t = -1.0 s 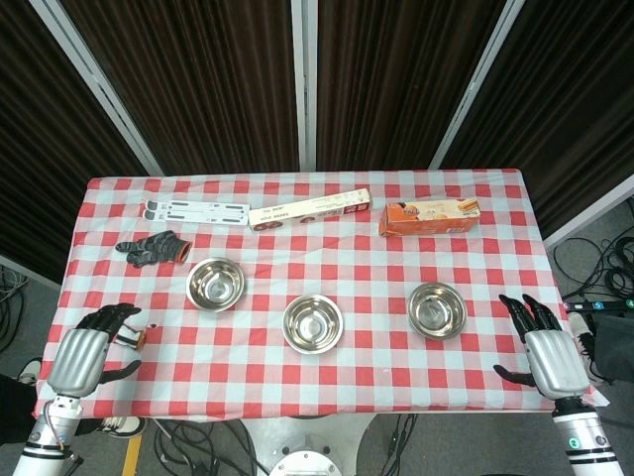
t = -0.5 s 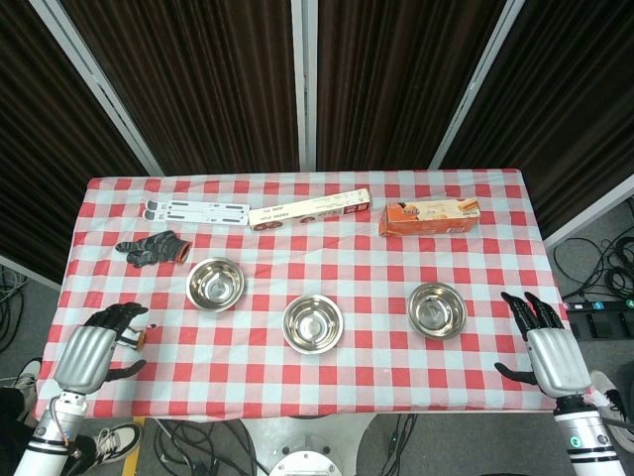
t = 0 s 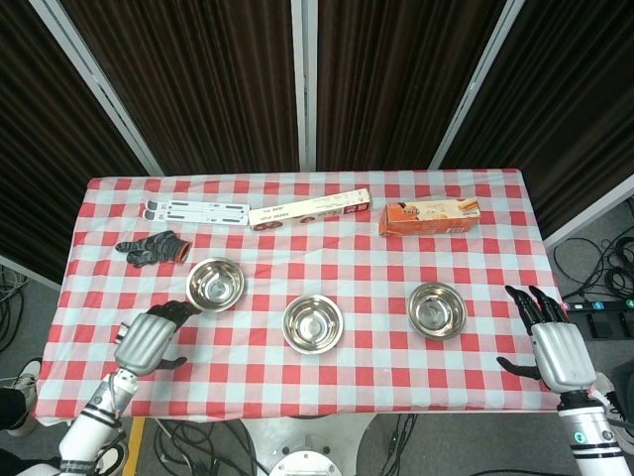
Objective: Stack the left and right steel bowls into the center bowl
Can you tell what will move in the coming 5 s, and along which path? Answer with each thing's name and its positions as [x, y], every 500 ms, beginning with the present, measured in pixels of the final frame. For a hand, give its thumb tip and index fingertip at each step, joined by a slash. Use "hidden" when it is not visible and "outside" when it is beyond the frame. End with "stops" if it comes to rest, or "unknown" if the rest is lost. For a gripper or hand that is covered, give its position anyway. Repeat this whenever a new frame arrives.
steel bowl: [215, 285] [215, 285] [215, 285] [215, 285] [213, 282] [212, 280] [197, 279] [178, 278] [166, 278] [164, 278] [168, 282]
steel bowl: [437, 310] [437, 310] [437, 310] [437, 310] [437, 310] [437, 310] [437, 310] [437, 310] [438, 309] [442, 307] [446, 297]
left robot hand: [186, 359]/[200, 310] [201, 342]/[218, 297] [211, 326]/[225, 290] [214, 316]/[225, 290] [217, 312]/[228, 289] [214, 310]/[222, 287] [202, 311]/[207, 281] [184, 309]/[184, 278] [174, 307]/[171, 277] [173, 306]/[169, 277] [177, 310]/[175, 281]
right robot hand: [497, 359]/[505, 287] [501, 359]/[510, 288] [504, 359]/[512, 288] [506, 360]/[515, 288] [506, 357]/[514, 288] [488, 349]/[486, 290] [467, 347]/[459, 298] [449, 344]/[443, 305] [437, 339]/[432, 309] [436, 335]/[431, 308] [438, 327]/[434, 298]

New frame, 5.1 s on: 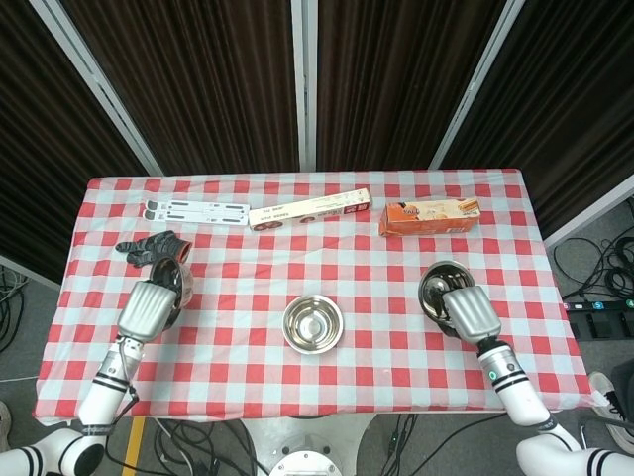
steel bowl: [170, 285] [221, 306] [268, 309] [292, 316] [312, 321] stops
steel bowl: [447, 292] [453, 258] [487, 244] [503, 238] [516, 239] [504, 243] [423, 280] [354, 309] [328, 312] [316, 320] [314, 321]
left robot hand: [178, 311]/[178, 283] [227, 332]/[231, 303] [275, 335]/[280, 308] [300, 341]/[305, 315] [317, 344]/[323, 322] [278, 335]/[291, 316] [152, 317]/[158, 273] [109, 318]/[106, 270] [101, 319]/[97, 271] [101, 318]/[96, 271] [109, 337]/[107, 288]
right robot hand: [439, 323]/[435, 294] [441, 296]/[439, 264] [468, 281]/[471, 252] [481, 276]/[486, 246] [492, 276]/[497, 247] [482, 281]/[487, 251] [412, 317]/[411, 286] [352, 343]/[343, 314] [336, 345]/[321, 311] [341, 351]/[319, 308] [415, 358]/[404, 301]

